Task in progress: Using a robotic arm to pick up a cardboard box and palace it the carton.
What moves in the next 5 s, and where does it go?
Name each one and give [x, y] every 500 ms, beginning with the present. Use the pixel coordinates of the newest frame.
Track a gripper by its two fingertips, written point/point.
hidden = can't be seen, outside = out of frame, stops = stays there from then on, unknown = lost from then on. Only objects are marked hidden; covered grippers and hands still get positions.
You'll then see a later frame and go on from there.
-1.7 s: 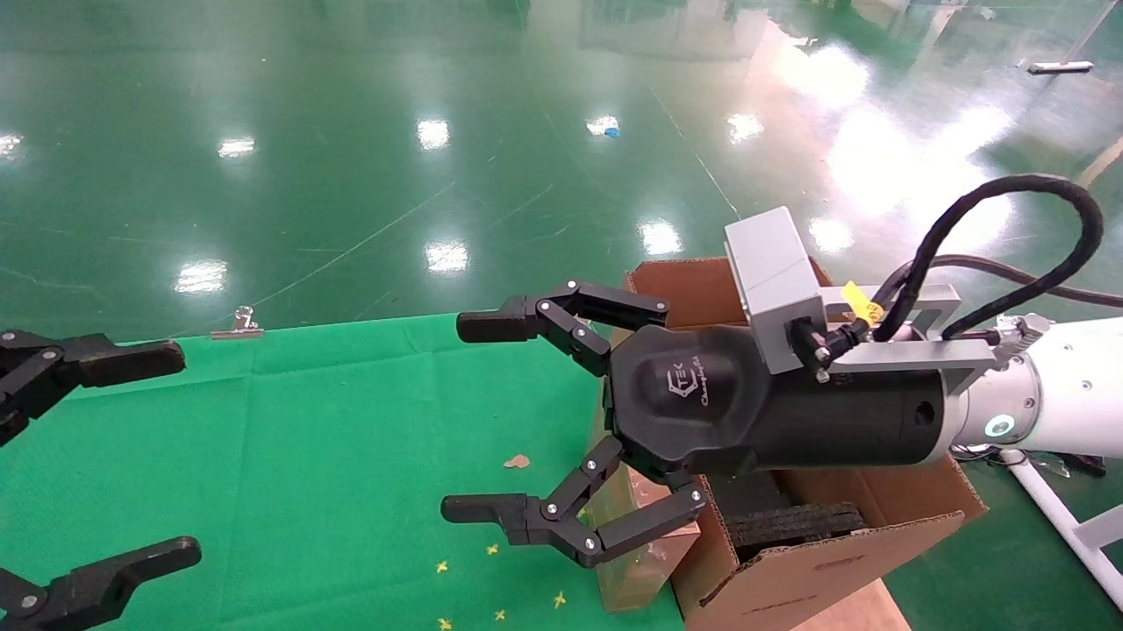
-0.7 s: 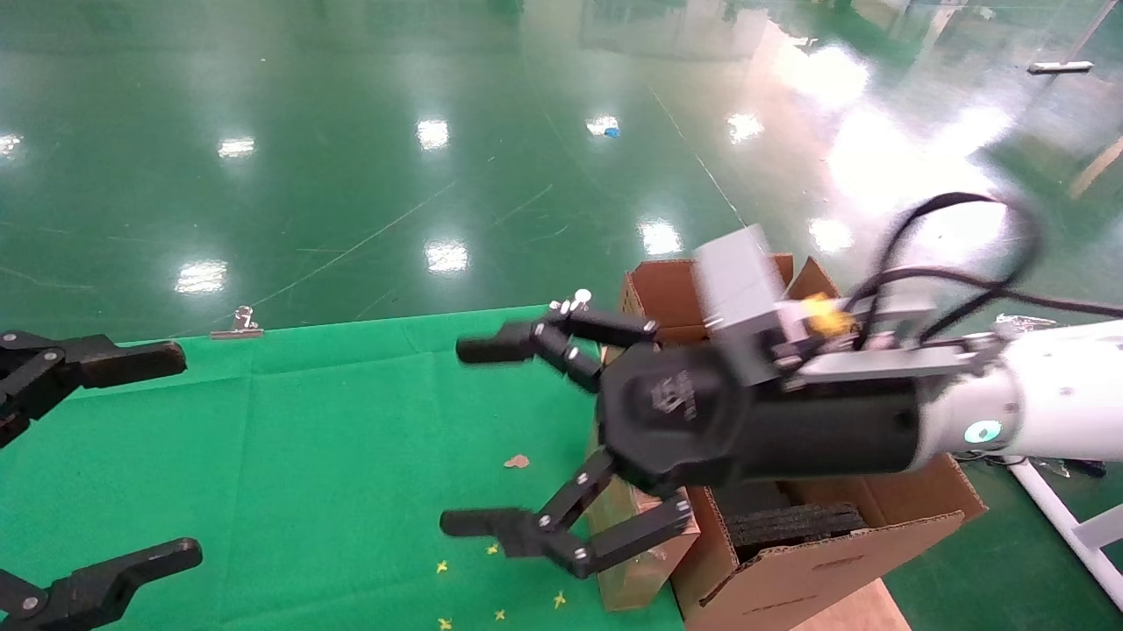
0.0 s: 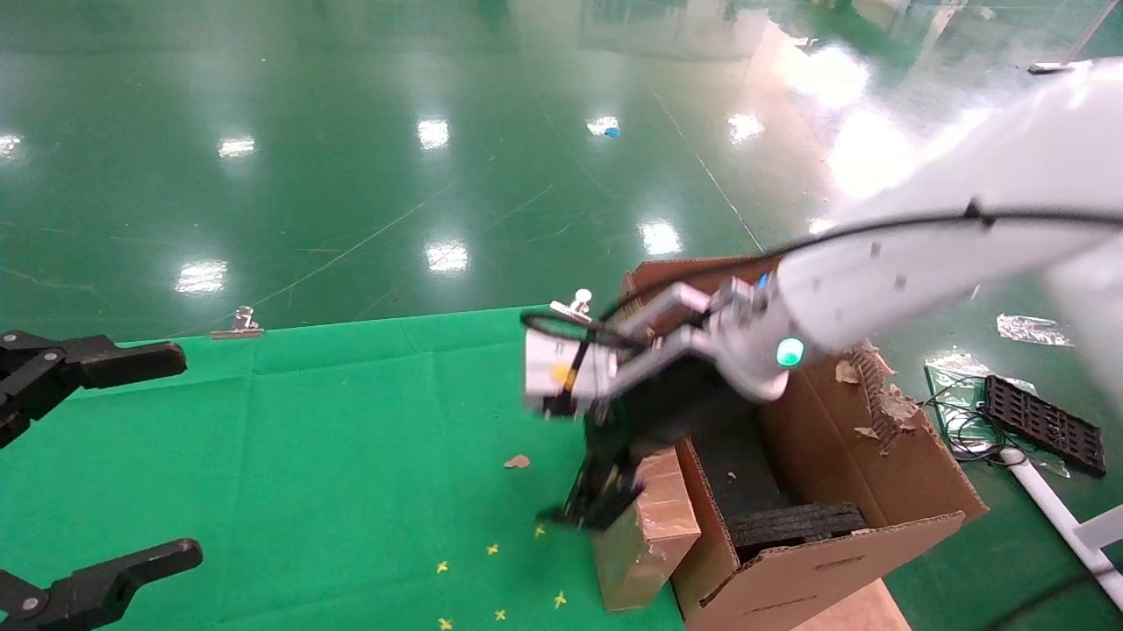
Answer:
small brown cardboard box: [637, 489] [637, 489] [637, 489] [637, 489] [637, 489] [638, 489] [643, 489] [645, 491] [606, 368] [718, 245] [819, 269]
robot's left gripper: outside/[40, 444] outside/[40, 444] outside/[40, 444] outside/[40, 444] outside/[40, 444] outside/[40, 444] outside/[42, 445] [68, 613]/[61, 456] [92, 562]/[87, 485] [98, 531]/[97, 510] [98, 526]/[97, 515]
robot's right gripper: [546, 539]/[540, 450] [649, 479]/[637, 399] [665, 509]/[648, 428] [664, 499]/[663, 420] [636, 486]/[678, 439] [627, 504]/[675, 467] [629, 513]/[675, 475] [642, 527]/[677, 497] [618, 438]/[633, 424] [730, 242]/[741, 236] [841, 342]/[853, 338]

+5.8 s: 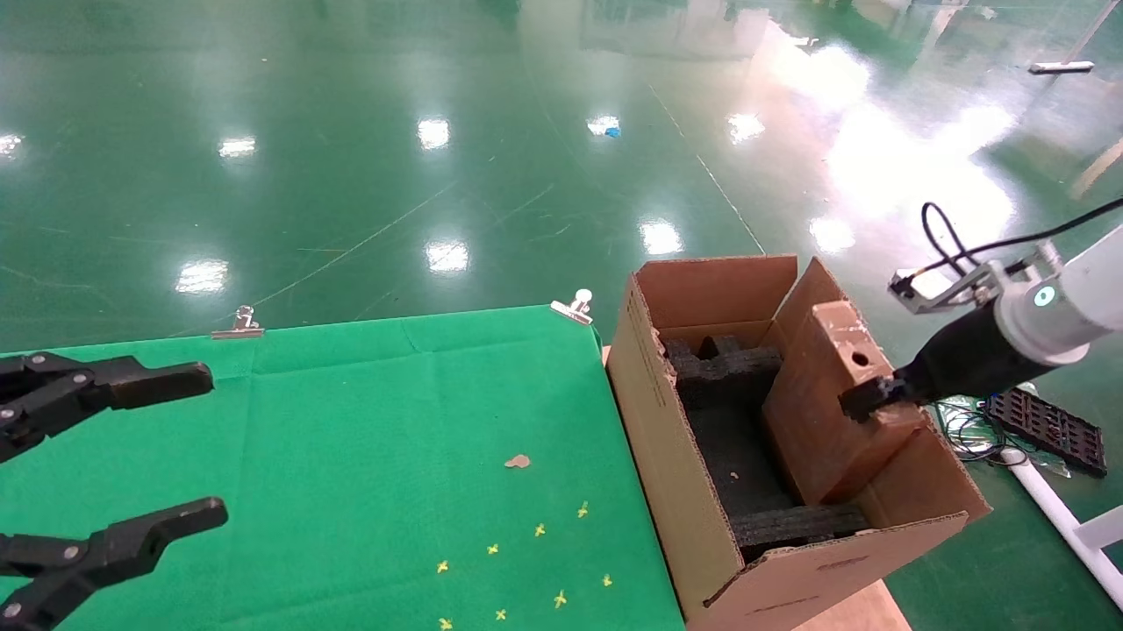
small brown cardboard box: [840, 407] [826, 419] [811, 432] [803, 436] [800, 437] [783, 461] stops
robot's left gripper: [89, 572]/[83, 478] [63, 621]/[56, 452] outside/[41, 444] stops
robot's right gripper: [856, 418]/[869, 416] [832, 440]/[844, 438] [813, 464]/[824, 462] [807, 460]/[819, 458] [803, 427]/[827, 423] [798, 310]/[842, 301] [767, 267]/[817, 252] [637, 310]/[676, 287] [540, 348]/[571, 306] [483, 403]/[504, 323] [468, 510]/[473, 368]

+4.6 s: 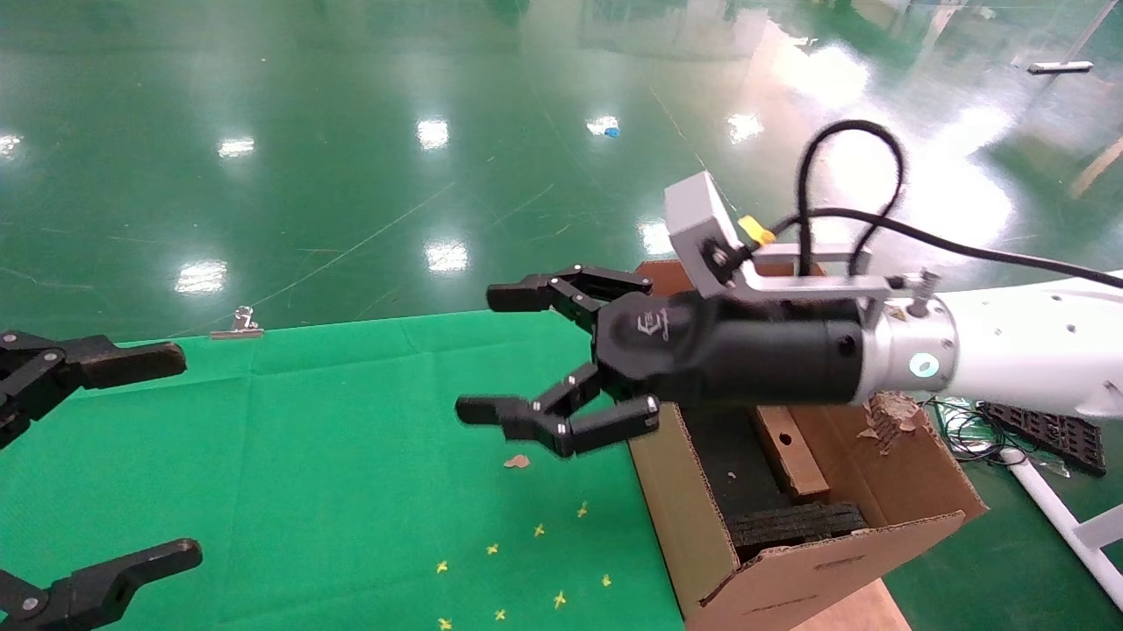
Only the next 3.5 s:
robot's right gripper: [478, 415]/[497, 327] [468, 519]/[472, 372] [469, 521]/[472, 373] [468, 514]/[473, 370] stops

